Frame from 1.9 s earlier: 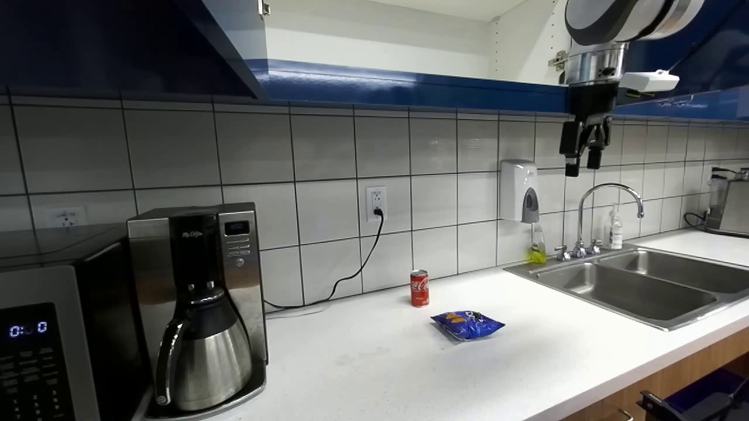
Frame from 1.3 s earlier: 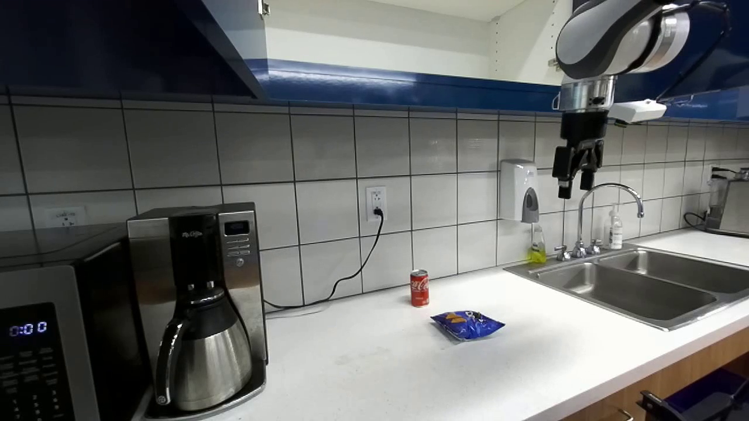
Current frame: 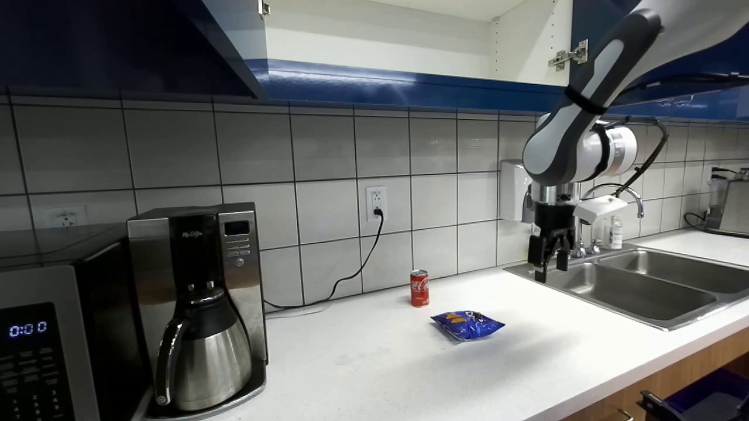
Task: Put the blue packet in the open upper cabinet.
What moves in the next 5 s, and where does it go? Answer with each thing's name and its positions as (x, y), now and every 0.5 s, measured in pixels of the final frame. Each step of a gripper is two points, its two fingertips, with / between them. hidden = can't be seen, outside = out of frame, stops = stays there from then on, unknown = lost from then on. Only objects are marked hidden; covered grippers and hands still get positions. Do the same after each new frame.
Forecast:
gripper: (560, 269)/(543, 281) (537, 290)/(520, 303) (510, 295)/(495, 310) (488, 297)/(474, 311) (478, 303)/(465, 317) (477, 310)/(464, 324) (479, 313)/(465, 327) (475, 319)/(468, 326) (470, 313)/(468, 314) stops

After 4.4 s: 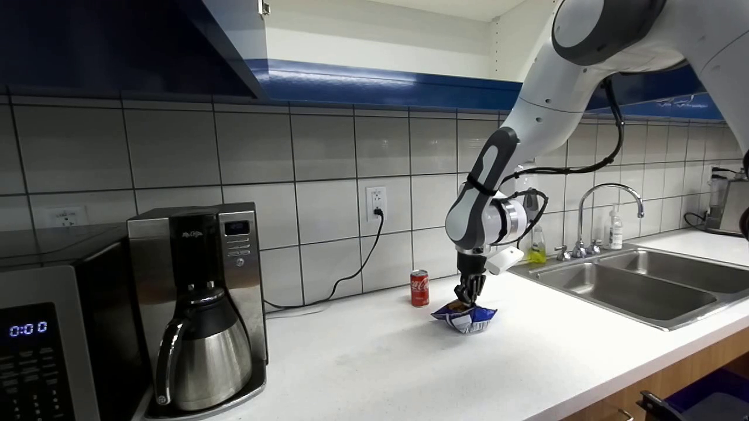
blue snack packet: (465, 317) (465, 316) (463, 312) (460, 305) (458, 297) (459, 292) (466, 289) (474, 283) (483, 274) (493, 266) (502, 256)
gripper: (470, 312)/(469, 313) (470, 311)/(469, 312) (468, 307)/(467, 308) (465, 299)/(464, 300) (462, 293)/(461, 294) (464, 284)/(464, 285) (471, 283)/(470, 283) (476, 279)/(475, 280) (485, 268)/(484, 269) (499, 261)/(499, 261) (508, 250)/(507, 251)

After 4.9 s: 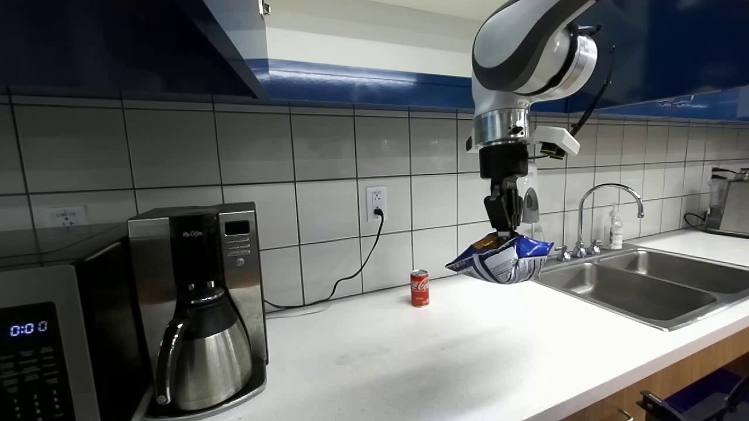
blue snack packet: (502, 257) (503, 243) (496, 219) (487, 193) (480, 165) (475, 136) (472, 108) (473, 84) (469, 63) (464, 50) (463, 46)
gripper: (507, 252)/(507, 252) (510, 239)/(509, 239) (502, 214)/(502, 214) (493, 189)/(492, 189) (485, 162)/(485, 162) (481, 133)/(481, 132) (478, 103)/(477, 102) (479, 78)/(478, 78) (476, 59)/(475, 59) (470, 44)/(469, 44) (470, 42)/(470, 42)

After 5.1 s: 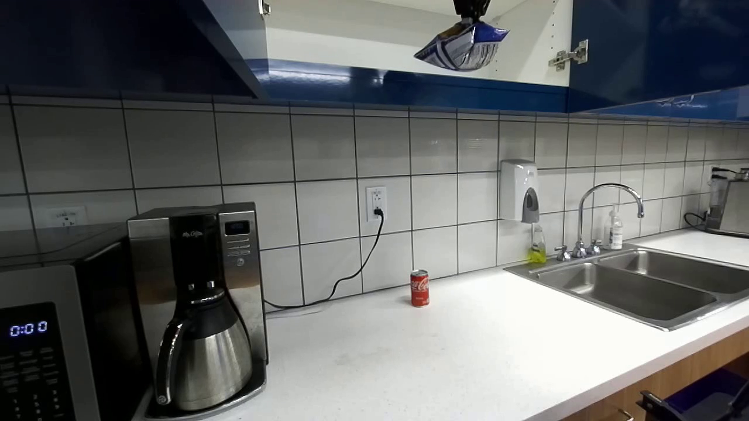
blue snack packet: (462, 46) (448, 49) (441, 56) (440, 51) (445, 54) (445, 60) (443, 64) stops
gripper: (469, 42)/(468, 42) (454, 44)/(453, 44) (446, 51)/(446, 51) (445, 44)/(444, 45) (450, 50)/(449, 50) (450, 56)/(450, 57) (450, 62)/(449, 62) (454, 66)/(445, 72) (457, 63)/(442, 72) (456, 59)/(441, 68) (453, 52)/(438, 61)

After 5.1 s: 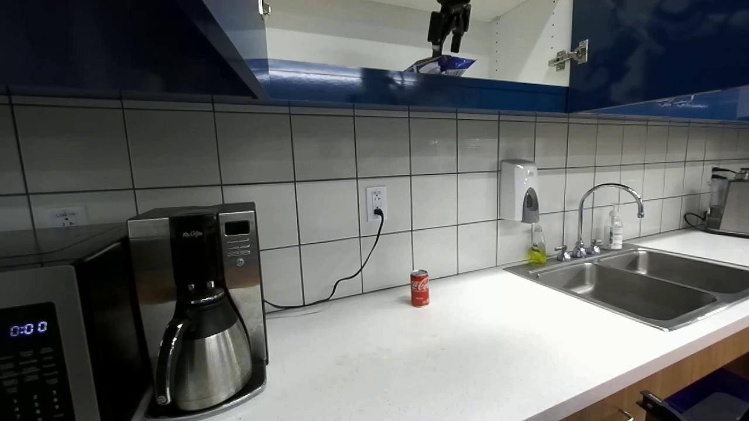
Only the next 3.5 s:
gripper: (453, 51)/(438, 60) (451, 38)/(436, 47) (456, 30)/(440, 38) (467, 27)/(452, 32) (487, 38)/(470, 39) (507, 56)/(485, 55) (528, 89)/(504, 89) (544, 120)/(521, 121)

